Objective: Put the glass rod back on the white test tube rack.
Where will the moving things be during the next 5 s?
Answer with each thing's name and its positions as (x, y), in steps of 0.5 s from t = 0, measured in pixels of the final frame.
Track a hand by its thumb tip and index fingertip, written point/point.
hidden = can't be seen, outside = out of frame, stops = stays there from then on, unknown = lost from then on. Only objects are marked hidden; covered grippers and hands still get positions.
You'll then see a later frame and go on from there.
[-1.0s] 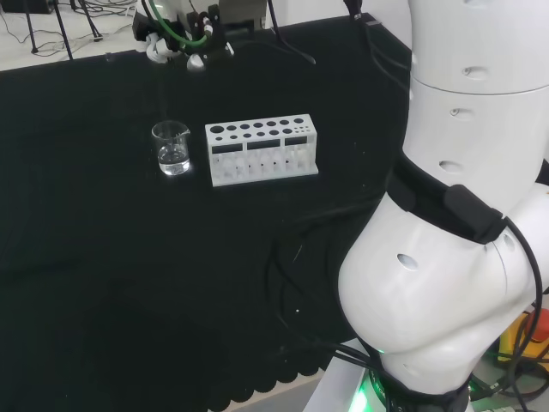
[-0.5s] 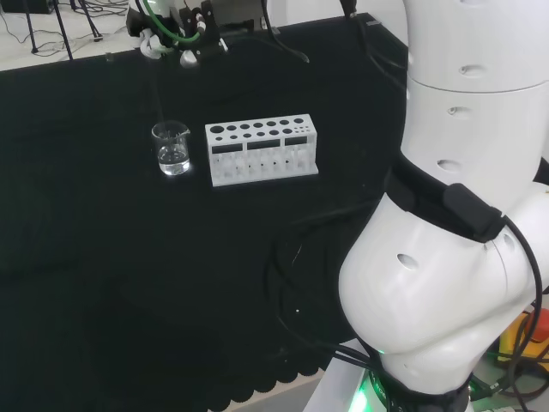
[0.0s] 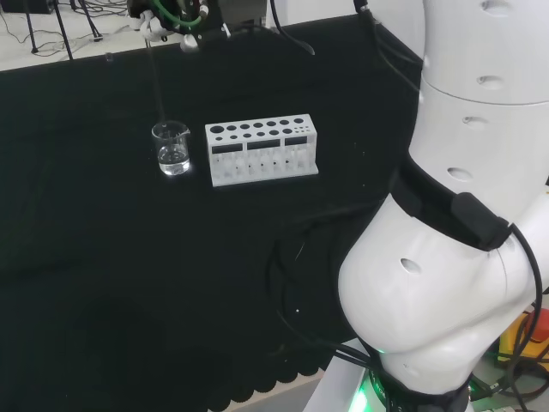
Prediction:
clear glass rod: (156, 83) (173, 54) (211, 48) (224, 45) (264, 42) (289, 42) (280, 53) (278, 63) (283, 73) (284, 86) (283, 98)
five-fingered robot hand: (153, 33)/(143, 33) (173, 10)/(164, 9) (212, 4)/(203, 3) (226, 1)/(217, 1) (267, 0)/(258, 0) (292, 0)/(282, 0) (281, 14)/(272, 15) (280, 21)/(271, 22) (287, 33)/(279, 33) (289, 48)/(280, 49) (289, 60)/(280, 61)

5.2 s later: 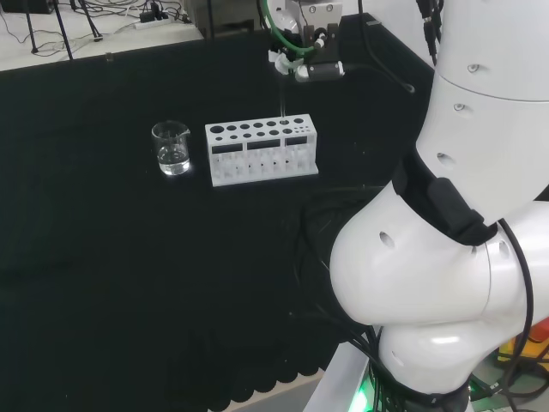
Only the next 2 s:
five-fingered robot hand: (288, 64)/(280, 65) (293, 70)/(285, 74) (294, 68)/(286, 75) (296, 63)/(289, 70) (304, 58)/(297, 66)

